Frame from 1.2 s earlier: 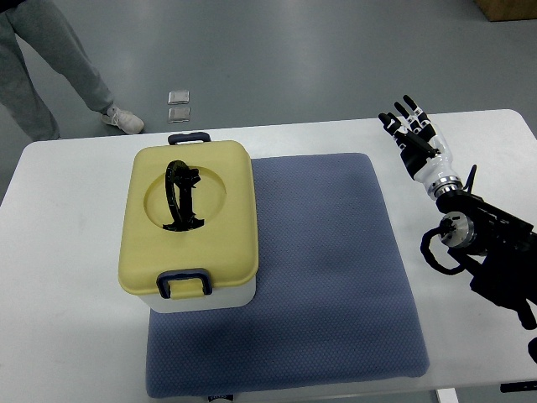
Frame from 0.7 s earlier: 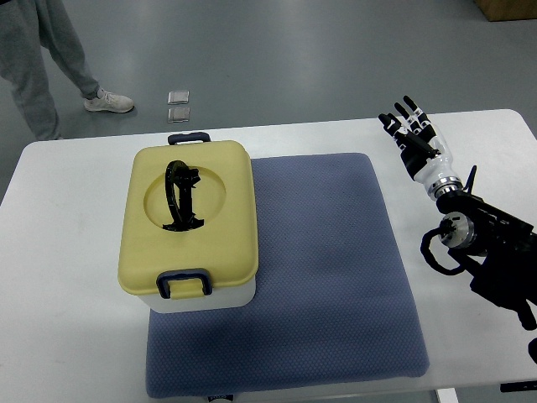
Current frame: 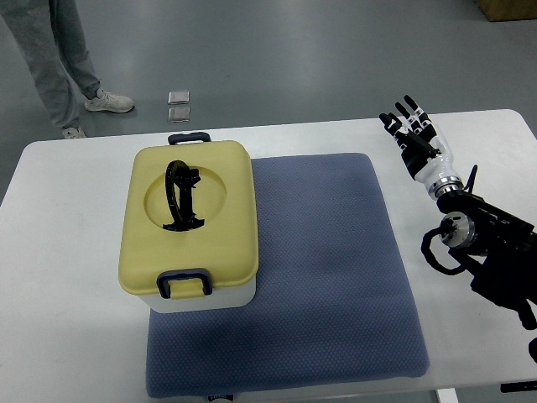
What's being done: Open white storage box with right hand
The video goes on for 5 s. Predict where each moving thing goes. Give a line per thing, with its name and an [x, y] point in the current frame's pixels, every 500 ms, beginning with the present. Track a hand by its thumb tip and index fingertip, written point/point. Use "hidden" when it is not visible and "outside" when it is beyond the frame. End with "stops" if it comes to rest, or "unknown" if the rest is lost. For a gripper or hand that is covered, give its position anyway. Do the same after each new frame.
yellow lid with black handle: [190, 217] [190, 217] [190, 217] [190, 217] [190, 217] [190, 217] [190, 217] [190, 217] [192, 218] [190, 218] [208, 167]
right robot hand: [402, 131]/[382, 116] [398, 108]/[377, 94] [333, 110]/[297, 70] [267, 112]/[218, 46] [240, 142]/[179, 96] [222, 178]/[149, 165] [208, 201]/[140, 207] [203, 201]/[160, 209] [198, 197]/[172, 207] [194, 189]/[170, 199] [222, 129]/[197, 135]

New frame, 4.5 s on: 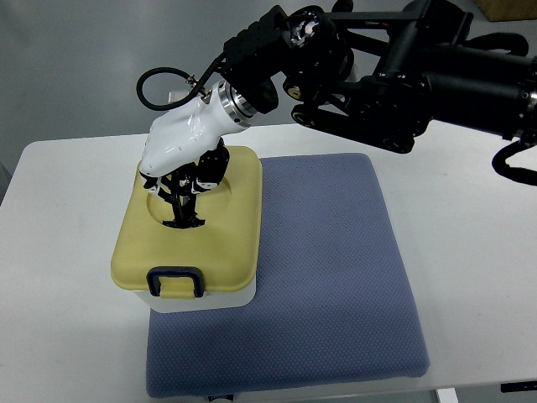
yellow lid with black handle: [190, 218] [208, 167] [274, 148] [314, 155] [326, 174] [333, 193] [328, 208] [325, 217] stops
right robot hand: [194, 189]/[170, 199] [223, 129]/[197, 135] [290, 112]/[267, 114] [335, 124]/[314, 124] [353, 148]/[331, 146] [352, 167]/[332, 164] [342, 187]/[322, 186] [337, 201]/[305, 190] [332, 203]/[280, 167] [315, 150]/[281, 98] [377, 93]/[352, 86]

